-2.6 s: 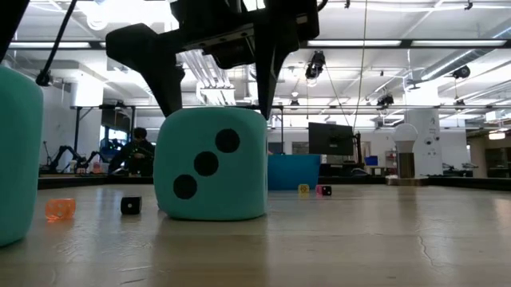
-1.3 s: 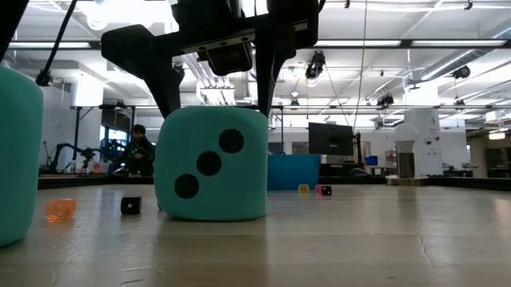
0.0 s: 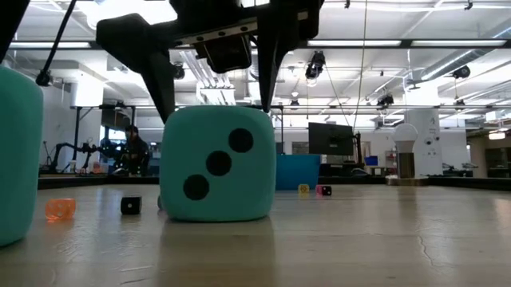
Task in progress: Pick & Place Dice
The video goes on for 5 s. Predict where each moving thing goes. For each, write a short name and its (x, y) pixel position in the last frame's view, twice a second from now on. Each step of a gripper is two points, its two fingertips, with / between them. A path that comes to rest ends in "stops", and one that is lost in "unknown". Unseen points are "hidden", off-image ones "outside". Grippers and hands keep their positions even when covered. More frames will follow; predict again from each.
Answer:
large teal foam die: (217, 163) (220, 163) (222, 163) (222, 163) (221, 163) (198, 163) (175, 163) (175, 163) (171, 163) stops
small black die: (131, 205) (131, 205) (131, 205) (131, 205) (131, 205) (126, 205) (121, 205) stops
robot's left gripper: (171, 123)/(263, 107) (178, 109)/(273, 93) (168, 65)/(264, 56) (173, 96)/(266, 90) (179, 119)/(266, 112) (142, 120)/(225, 125) (151, 104)/(236, 107) (143, 117)/(231, 122) (135, 114)/(225, 122) (137, 116)/(226, 123) (129, 119)/(222, 127)

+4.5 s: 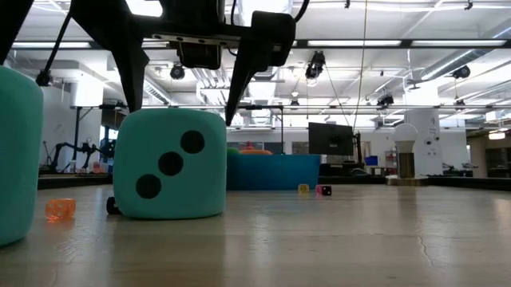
robot's left gripper: (137, 116)/(226, 123) (129, 119)/(222, 127) (132, 112)/(226, 119) (128, 116)/(223, 124) (125, 120)/(220, 130) (126, 122)/(222, 131) (129, 122)/(225, 130) (129, 122)/(225, 130) (130, 122)/(225, 130) (133, 136)/(230, 143) (134, 134)/(231, 141)

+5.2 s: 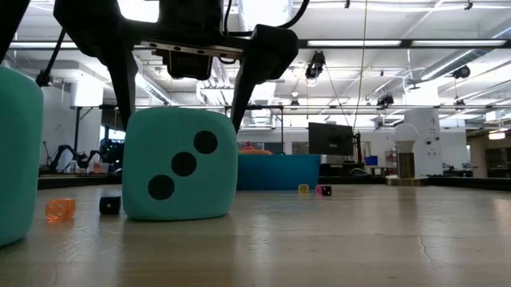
large teal foam die: (180, 163) (178, 163) (182, 162) (202, 164) (214, 152) (224, 127) (227, 115) (229, 114) (232, 114) (235, 113) (239, 112)
robot's left gripper: (134, 134)/(231, 141) (137, 134)/(233, 139) (147, 137)/(235, 136) (176, 142)/(246, 137) (192, 136)/(238, 136) (206, 111)/(239, 103) (207, 106)/(239, 95) (208, 106)/(239, 93) (211, 106)/(243, 93) (215, 105)/(247, 91) (218, 107)/(247, 93)

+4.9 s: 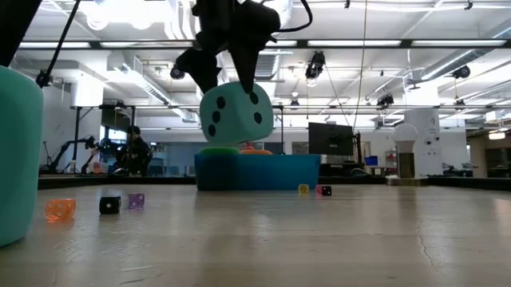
large teal foam die: (236, 113) (248, 108) (261, 108) (260, 120) (258, 132) (258, 137) stops
robot's left gripper: (216, 106)/(247, 93) (231, 102)/(251, 89) (247, 101)/(261, 97) (249, 115)/(259, 118) (247, 122)/(256, 128) (247, 124)/(255, 130) (247, 127)/(257, 134) stops

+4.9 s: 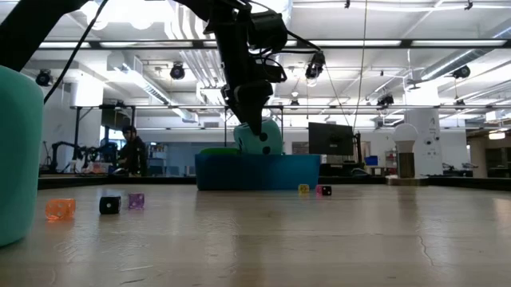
blue plastic bin: (258, 172) (258, 172) (258, 172) (258, 172) (258, 172) (258, 172) (258, 172) (258, 172) (252, 172) (245, 172) (244, 172)
robot's right gripper: outside outside outside (352, 23)/(351, 23) (321, 67)/(321, 67) (297, 102)/(297, 102) (275, 112)/(275, 112) (263, 119)/(263, 119) (263, 125)/(263, 125) (260, 117)/(260, 117) (256, 123)/(256, 123)

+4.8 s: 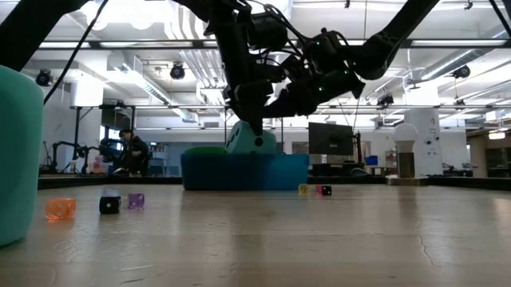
large teal foam die: (250, 146) (250, 145) (250, 143) (251, 142) (245, 137) (247, 136) (240, 159) (242, 166) stops
robot's left gripper: (250, 128)/(259, 133) (249, 128)/(258, 134) (248, 127)/(257, 132) (250, 124)/(260, 129) (251, 123)/(262, 128) (254, 122)/(265, 126) (258, 115)/(269, 118) (253, 107)/(264, 108) (234, 80)/(246, 76) (225, 64)/(233, 54) (192, 48)/(193, 32)
robot's right gripper: (257, 116)/(257, 116) (256, 124)/(256, 124) (263, 108)/(263, 108) (263, 123)/(263, 123) (264, 129)/(264, 129) (259, 120)/(259, 120) (263, 131)/(263, 131) (268, 123)/(268, 123) (305, 93)/(305, 93) (338, 63)/(338, 63) (365, 52)/(365, 52)

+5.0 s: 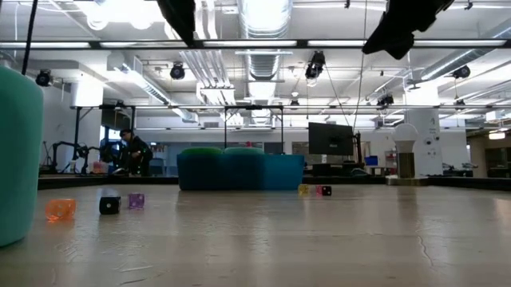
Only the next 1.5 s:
robot's left gripper: (192, 48)/(193, 32) (170, 21)/outside outside outside
robot's right gripper: (365, 52)/(365, 52) (382, 59)/(382, 59) (405, 48)/(405, 48) (405, 48)/(405, 48)

